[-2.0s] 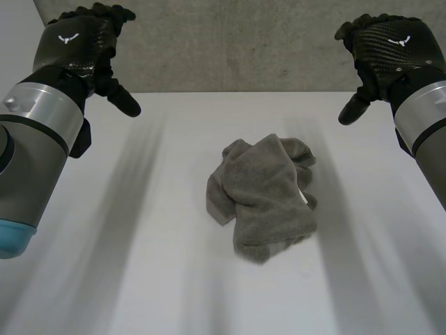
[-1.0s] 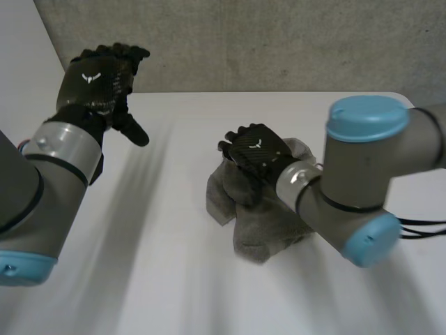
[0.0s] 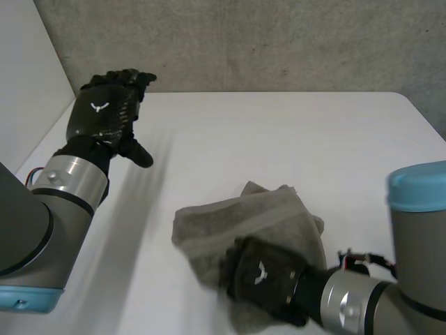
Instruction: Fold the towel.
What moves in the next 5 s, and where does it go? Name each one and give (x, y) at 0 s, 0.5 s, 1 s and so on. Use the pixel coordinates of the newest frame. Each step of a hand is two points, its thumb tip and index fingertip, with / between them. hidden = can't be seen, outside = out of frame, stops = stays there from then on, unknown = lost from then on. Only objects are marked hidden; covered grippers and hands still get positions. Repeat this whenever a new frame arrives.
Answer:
gray towel: (253, 246) (256, 250) (255, 250) (211, 230) (189, 194) (180, 146) (180, 123) (213, 198) (221, 194) (221, 180) (216, 158)
left robot hand: (148, 163)/(154, 77) (222, 237)/(261, 167) (259, 272)/(299, 231) (172, 227)/(188, 197) (131, 175)/(138, 150) (121, 118)/(128, 94) (115, 97)/(123, 75) (123, 222)/(132, 199) (119, 196)/(127, 178) (115, 172)/(123, 158) (111, 151)/(118, 137)
right robot hand: (233, 297)/(223, 281) (350, 237)/(320, 164) (378, 246)/(353, 175) (315, 258)/(284, 191) (285, 220)/(254, 166) (276, 150)/(252, 115) (274, 116)/(254, 89) (300, 224)/(275, 167) (291, 244)/(274, 207) (303, 206)/(291, 184) (329, 129)/(320, 117)

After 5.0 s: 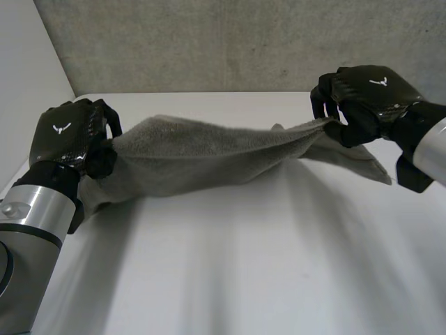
gray towel: (216, 158) (220, 165) (197, 84) (219, 182) (219, 185) (218, 185) (215, 186) (214, 186) (213, 184) (212, 182) (216, 181)
left robot hand: (111, 151)/(118, 137) (125, 148)/(131, 135) (101, 79)/(104, 59) (124, 222)/(128, 189) (135, 192)/(151, 144) (111, 208)/(139, 171) (85, 225)/(115, 190) (82, 218)/(102, 193) (75, 200)/(87, 184) (72, 190)/(79, 178) (69, 186)/(76, 175)
right robot hand: (329, 129)/(320, 117) (316, 147)/(302, 132) (308, 95)/(292, 73) (296, 224)/(275, 209) (294, 230)/(274, 215) (293, 233)/(273, 219) (295, 233)/(274, 217) (302, 232)/(281, 208) (306, 231)/(291, 200) (317, 217)/(307, 192) (346, 205)/(336, 187)

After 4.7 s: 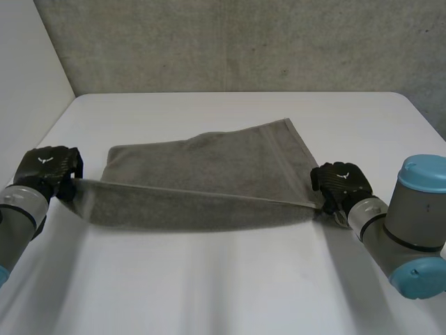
gray towel: (212, 181) (218, 181) (223, 165) (225, 89) (226, 14) (228, 103) (233, 179) (249, 198) (247, 182) (247, 178) (247, 178)
left robot hand: (71, 188)/(79, 177) (67, 185)/(74, 173) (64, 165)/(71, 154) (61, 82)/(68, 77) (59, 0)/(66, 0) (68, 102)/(76, 97) (78, 183)/(87, 174) (98, 171)/(107, 161) (127, 157)/(132, 114) (123, 158)/(128, 96) (120, 175)/(123, 108)
right robot hand: (325, 209)/(316, 189) (361, 202)/(349, 185) (392, 181)/(379, 167) (404, 107)/(393, 88) (416, 33)/(408, 10) (390, 131)/(375, 112) (371, 207)/(351, 191) (369, 185)/(352, 170) (370, 175)/(349, 134) (380, 192)/(353, 140) (384, 205)/(364, 155)

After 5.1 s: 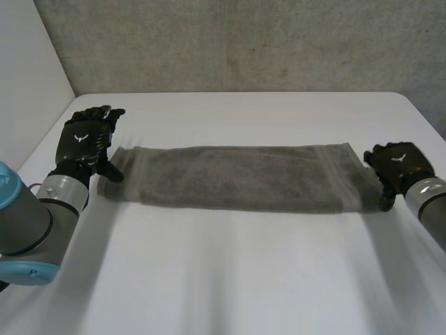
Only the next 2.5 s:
right robot hand: (385, 207)/(367, 158) (380, 201)/(364, 173) (379, 202)/(365, 190) (395, 231)/(383, 215) (397, 231)/(381, 197) (399, 220)/(383, 175)

